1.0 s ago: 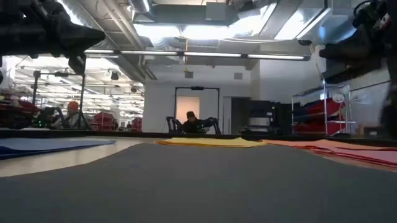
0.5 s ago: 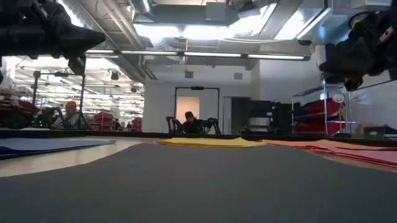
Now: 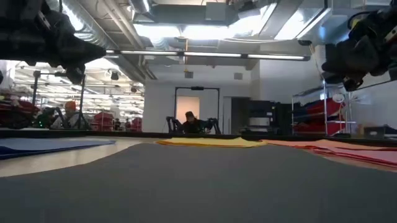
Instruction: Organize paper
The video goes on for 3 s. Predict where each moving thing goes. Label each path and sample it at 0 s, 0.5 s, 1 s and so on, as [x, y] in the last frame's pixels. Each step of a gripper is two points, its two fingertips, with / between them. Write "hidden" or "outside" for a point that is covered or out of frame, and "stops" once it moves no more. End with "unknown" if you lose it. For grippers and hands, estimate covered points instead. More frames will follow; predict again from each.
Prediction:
right gripper: [321, 68]/[322, 65] [322, 68]/[323, 65] [324, 55]/[325, 52] [326, 46]/[327, 44] stops

